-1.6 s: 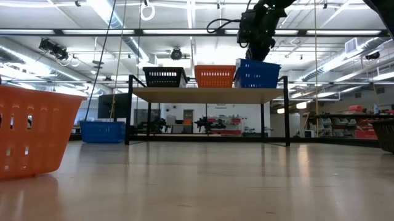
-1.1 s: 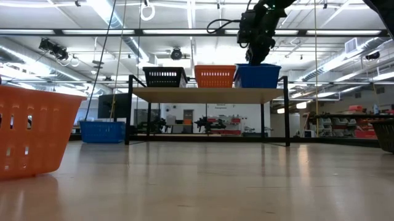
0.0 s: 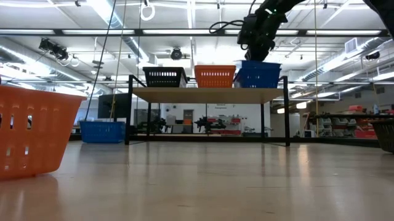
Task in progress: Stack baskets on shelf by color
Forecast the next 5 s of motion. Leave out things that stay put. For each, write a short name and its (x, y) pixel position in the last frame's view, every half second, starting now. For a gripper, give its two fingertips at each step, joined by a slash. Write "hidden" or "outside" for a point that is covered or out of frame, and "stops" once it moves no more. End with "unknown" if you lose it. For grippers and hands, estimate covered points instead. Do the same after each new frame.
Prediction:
robot's right gripper: (246, 73)/(246, 73) (249, 82)/(248, 82) (246, 83)/(245, 84) (251, 80)/(248, 83) (253, 70)/(250, 74) (256, 66)/(255, 71) (255, 40)/(255, 49) outside/(262, 14) outside outside outside

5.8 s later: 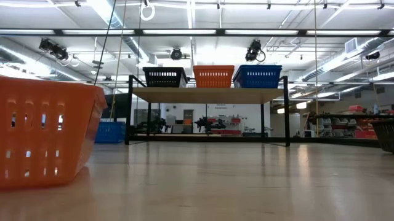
orange plastic basket: (37, 131) (53, 123) (81, 108) (127, 76) (202, 18) (210, 19) (213, 38) (211, 47) (211, 54) (213, 60) (213, 64)
robot's left gripper: outside outside outside (72, 67)/(69, 66) outside (205, 10)/(205, 10) (210, 36)/(210, 36) (207, 43)/(207, 43) (210, 51)/(210, 51) (209, 56)/(209, 56) (205, 55)/(207, 55)

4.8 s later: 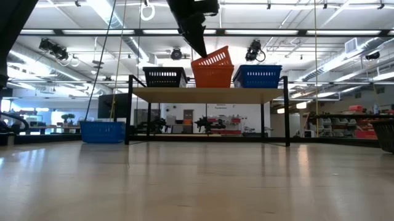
orange plastic basket: (213, 64) (213, 64) (213, 64) (213, 61) (209, 57) (206, 68) (204, 72) stops
orange plastic basket: (213, 76) (213, 76) (213, 76) (214, 76) (212, 76) (207, 76) stops
robot's left gripper: (205, 57)/(206, 57) (208, 53)/(210, 53) (221, 48)/(224, 47) (219, 52)/(220, 52) (211, 42)/(211, 42) (207, 46)/(208, 45) (196, 24)/(198, 23) (175, 7)/(175, 4) (147, 3)/(147, 2) (114, 61)/(116, 58) (97, 97)/(99, 96)

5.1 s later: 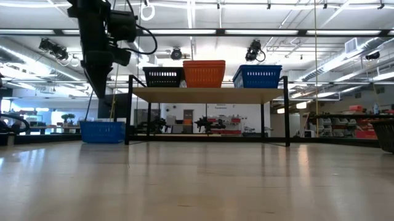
blue plastic basket: (103, 132) (103, 132) (103, 132) (103, 132) (103, 132) (104, 132) (107, 132) (108, 132) (108, 132) (107, 131) (111, 106)
robot's left gripper: (101, 99)/(103, 98) (93, 114)/(92, 115) (87, 121)/(84, 123) (95, 109)/(94, 111) (97, 117)/(96, 118) (94, 121)/(92, 123) (89, 122)/(89, 122) (105, 104)/(104, 105) (93, 121)/(87, 128) (88, 133)/(82, 136) (100, 110)/(99, 111)

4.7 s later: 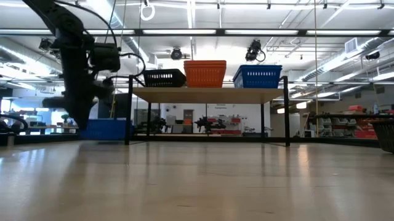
blue plastic basket: (106, 130) (115, 90) (139, 44) (181, 9) (211, 7) (217, 7) (223, 2) (233, 3) (242, 10) (251, 31) (256, 50)
robot's left gripper: (85, 131)/(84, 131) (101, 96)/(101, 96) (127, 45)/(127, 45) (165, 10)/(165, 10) (185, 2)/(185, 2) (188, 6)/(188, 6) (193, 2)/(192, 2) outside outside outside outside
robot's right gripper: outside outside outside outside outside outside/(251, 6) (236, 0)/(241, 15) (245, 11)/(246, 12) (248, 21)/(248, 21) (252, 39)/(252, 39) (254, 57)/(254, 57)

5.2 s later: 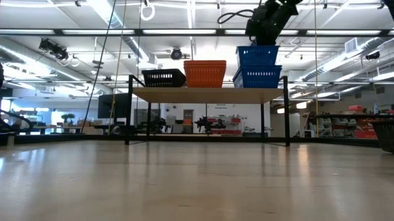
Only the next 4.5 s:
blue plastic basket: (257, 57) (258, 69) (257, 73) stops
black plastic basket: (164, 79) (164, 79) (164, 79) (164, 79) (164, 79) (164, 79) (161, 78) (159, 77) (157, 76) (155, 76)
robot's left gripper: outside outside outside (163, 23)/(163, 18) (169, 62)/(168, 58) (166, 78)/(167, 76) (162, 80)/(164, 78) (140, 76)/(141, 74) (146, 72)/(147, 70) (174, 16)/(177, 12)
robot's right gripper: (251, 61)/(251, 61) (251, 72)/(250, 72) (249, 71)/(248, 73) (251, 58)/(251, 61) (276, 13)/(277, 21) outside outside outside outside outside

